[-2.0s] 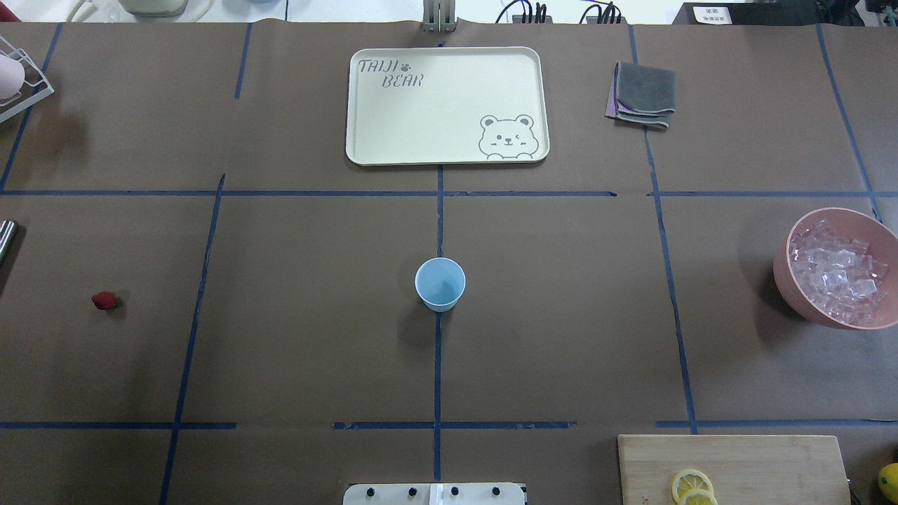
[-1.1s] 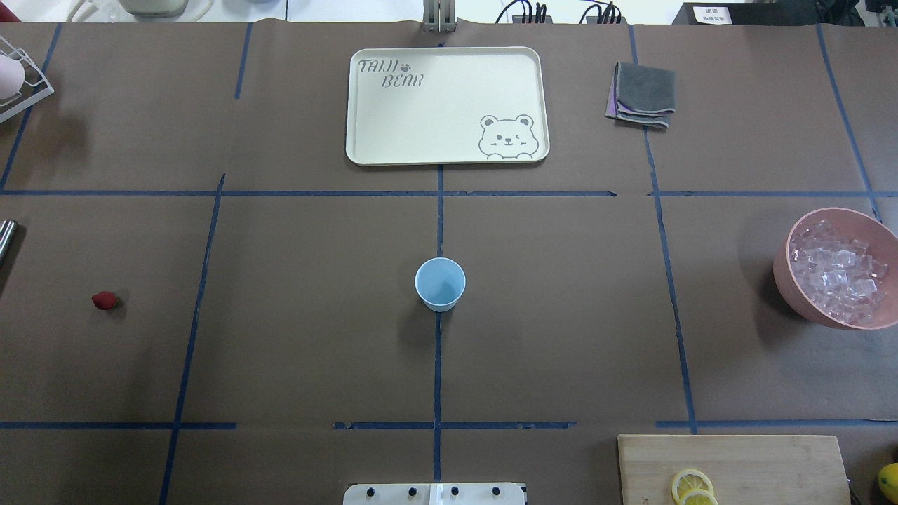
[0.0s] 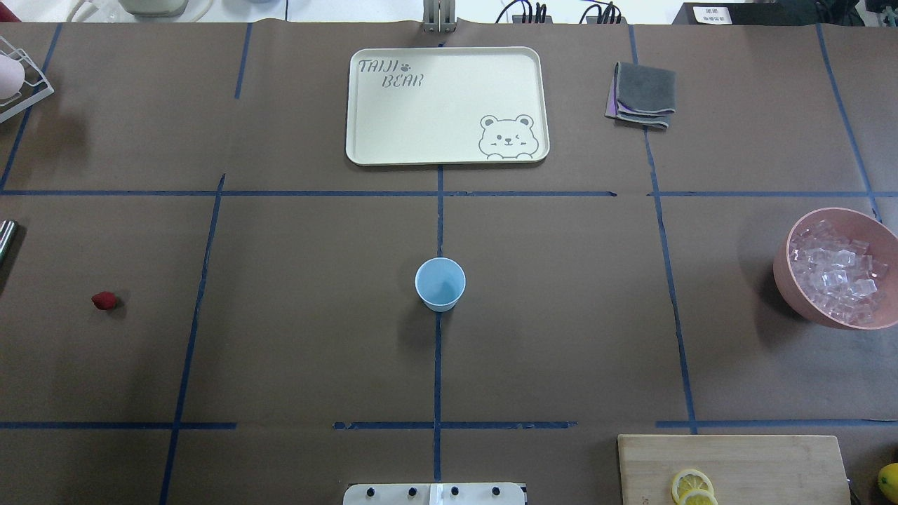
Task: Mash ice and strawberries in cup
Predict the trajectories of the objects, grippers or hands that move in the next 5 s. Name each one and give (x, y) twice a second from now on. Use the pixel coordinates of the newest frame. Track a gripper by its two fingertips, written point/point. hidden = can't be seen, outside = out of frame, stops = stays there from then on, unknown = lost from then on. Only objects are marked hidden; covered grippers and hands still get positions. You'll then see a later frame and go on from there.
robot's right gripper: outside outside outside (897, 259)/outside (878, 275)/outside (870, 283)/outside (859, 284)/(888, 279) (854, 288)/(883, 282) (854, 292)/(883, 287) stops

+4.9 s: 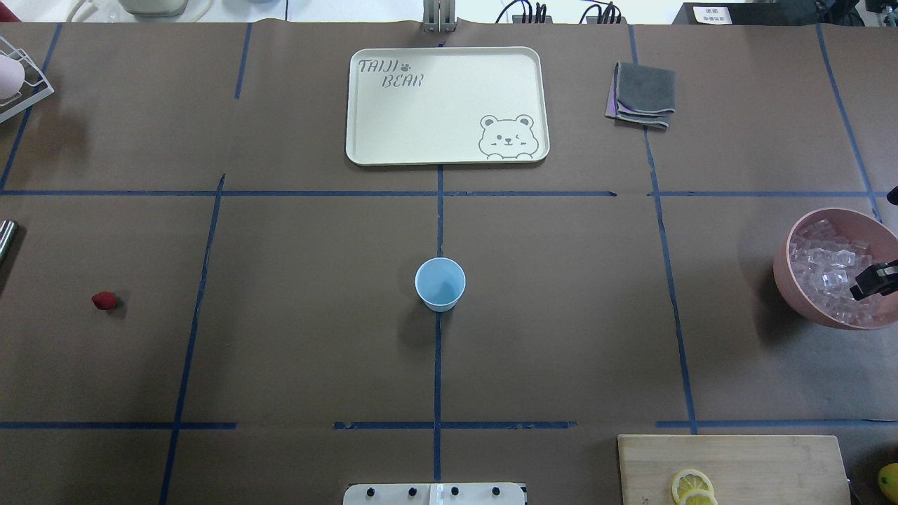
first clear ice cube: (863, 286) (864, 286) hidden hidden (683, 178) (558, 220) (496, 250) (460, 273) (441, 287) stops
robot's right gripper: (854, 294)/(879, 290) (859, 290)/(872, 287) outside (863, 189)/(879, 187) (684, 169)/(700, 170) (518, 235)/(534, 235) (439, 268)/(455, 269) (429, 281)/(444, 281) (421, 281)/(451, 281) (412, 261)/(471, 262) (486, 191)/(548, 198)

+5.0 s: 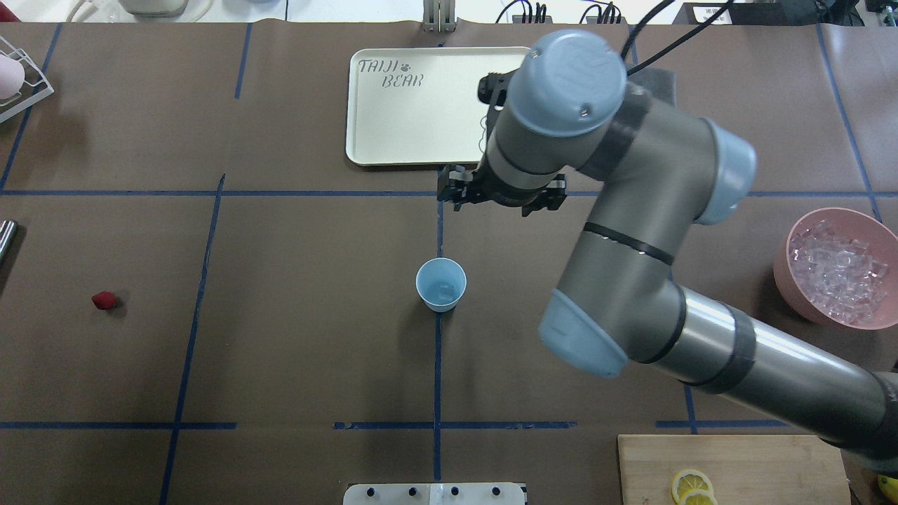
robot's right gripper: (495, 188)/(557, 195) (629, 169)/(693, 177) (735, 187)/(799, 191) (807, 236)/(865, 236) (833, 257)/(890, 256) (833, 262)/(890, 262) (822, 262)/(875, 261) (808, 272)/(856, 270) (811, 282)/(857, 281) stops

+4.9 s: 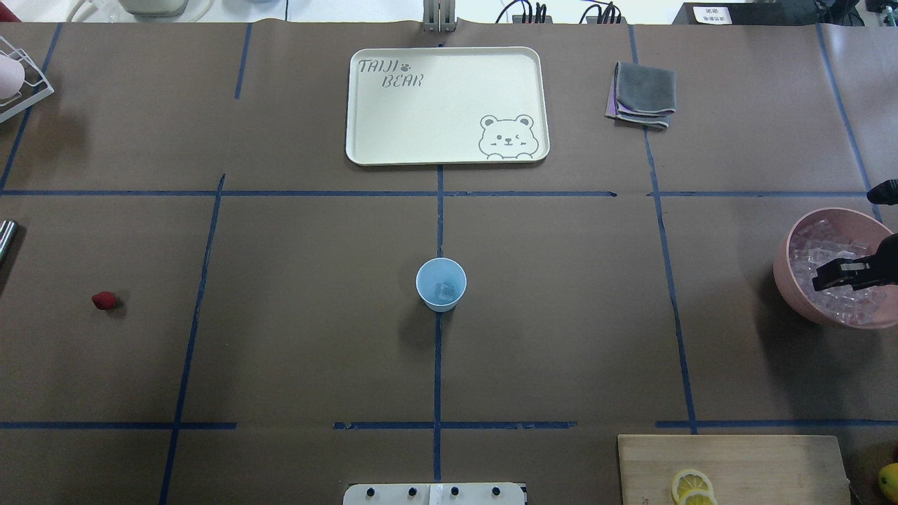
second clear ice cube: (833, 281) (832, 281) (836, 281) (815, 257) (693, 224) (576, 245) (511, 264) (464, 276) (438, 283) (436, 289) (436, 293)
robot's right gripper: (815, 284)/(852, 283) (819, 284)/(845, 283) (833, 280)/(846, 280) (821, 257)/(834, 257) (698, 216)/(712, 215) (577, 248)/(591, 246) (485, 267)/(499, 266) (435, 275)/(449, 275) (430, 279)/(444, 279) (421, 281)/(455, 280) (409, 279)/(467, 278)

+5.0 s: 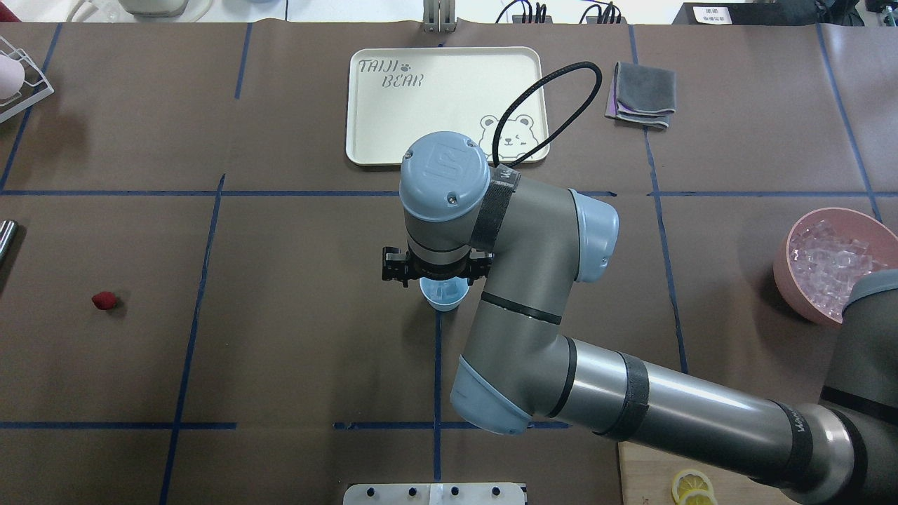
robot's right gripper: (410, 279)/(468, 277) (466, 249)/(527, 250) (575, 233)/(639, 234) (691, 220)/(755, 216) (783, 226)/(843, 220) (814, 235)/(873, 228) (825, 254)/(883, 250) (827, 260)/(880, 255) (823, 255)/(868, 249) (820, 254)/(863, 248) (820, 261)/(862, 255)

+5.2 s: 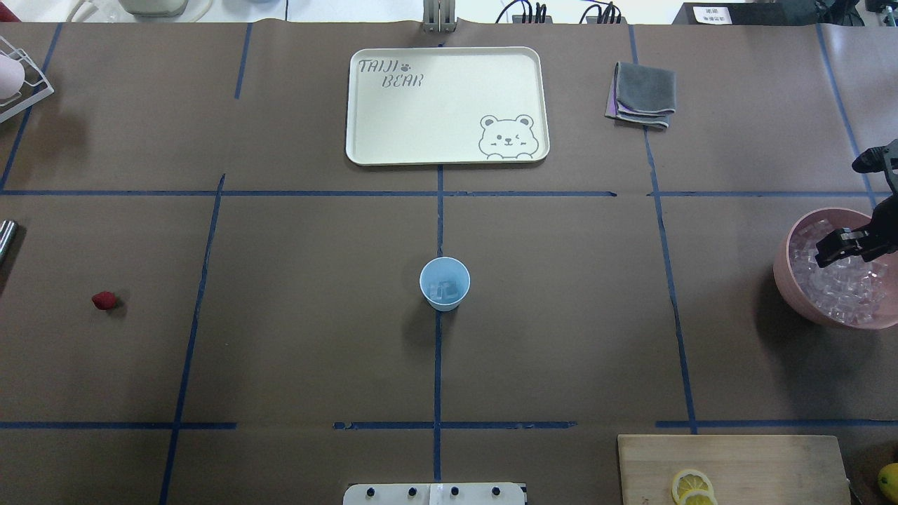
third clear ice cube: (843, 258) (843, 258) (844, 260) (854, 245) (825, 214) (711, 200) (606, 225) (533, 244) (483, 259) (445, 272) (443, 275)
robot's right gripper: (820, 262)/(860, 257) (821, 264)/(860, 259) (826, 263)/(855, 260) (845, 247)/(858, 246) (836, 211)/(850, 210) (715, 195)/(729, 194) (576, 227)/(591, 227) (490, 255)/(505, 255) (457, 262)/(471, 262) (439, 268)/(453, 268) (438, 270)/(452, 270)

